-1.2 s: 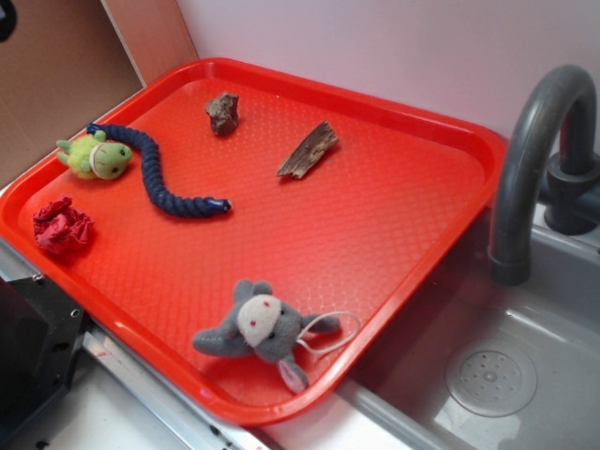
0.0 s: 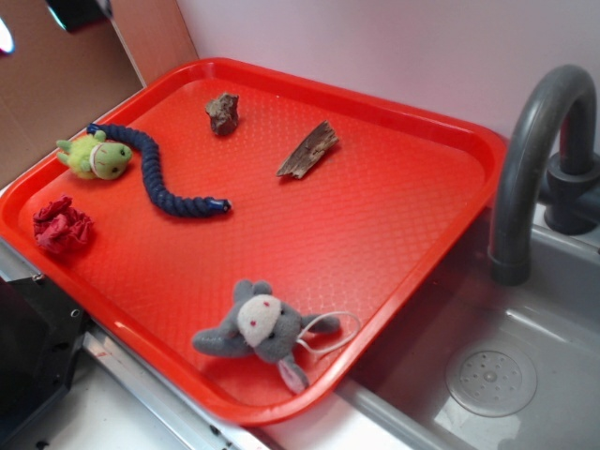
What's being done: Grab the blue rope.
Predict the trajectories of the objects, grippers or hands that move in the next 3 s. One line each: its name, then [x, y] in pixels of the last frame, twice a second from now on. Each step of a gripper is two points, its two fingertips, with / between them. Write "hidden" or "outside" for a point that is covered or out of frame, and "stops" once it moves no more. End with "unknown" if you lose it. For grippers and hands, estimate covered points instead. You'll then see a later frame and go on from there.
blue rope: [156, 174] [156, 174] [156, 174] [159, 173] [177, 164] [167, 157] [142, 121]
robot's right gripper: [12, 51]/[92, 25] [93, 116]/[163, 90] [116, 154]/[182, 133] [140, 184]/[201, 163] [155, 188]/[195, 176] [158, 186]/[183, 179] [115, 105]/[143, 103]

